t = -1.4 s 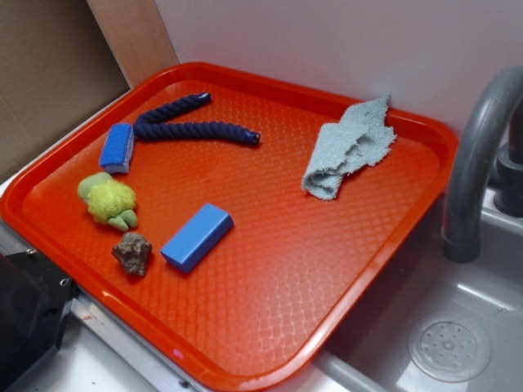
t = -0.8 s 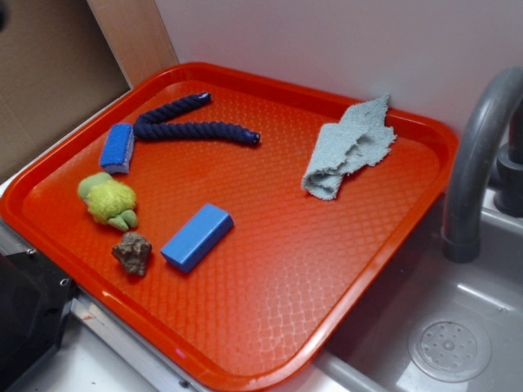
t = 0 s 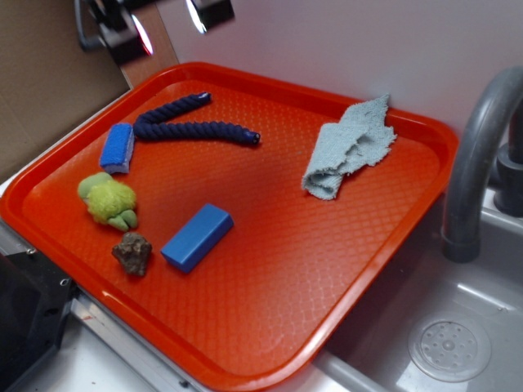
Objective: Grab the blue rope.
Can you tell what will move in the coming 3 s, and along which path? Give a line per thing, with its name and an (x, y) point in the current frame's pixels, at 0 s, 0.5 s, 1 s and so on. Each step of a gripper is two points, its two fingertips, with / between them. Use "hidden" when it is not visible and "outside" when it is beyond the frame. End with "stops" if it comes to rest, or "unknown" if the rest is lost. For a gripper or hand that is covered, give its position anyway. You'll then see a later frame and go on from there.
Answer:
dark blue rope: (186, 125) (186, 125) (186, 125) (188, 120) (190, 116) (199, 122) (204, 124)
robot's right gripper: (153, 41)/(220, 14) (192, 107)/(240, 76) (195, 126)/(239, 100) (199, 131)/(240, 107) (209, 129)/(233, 118) (220, 92)/(245, 87) outside/(177, 0)

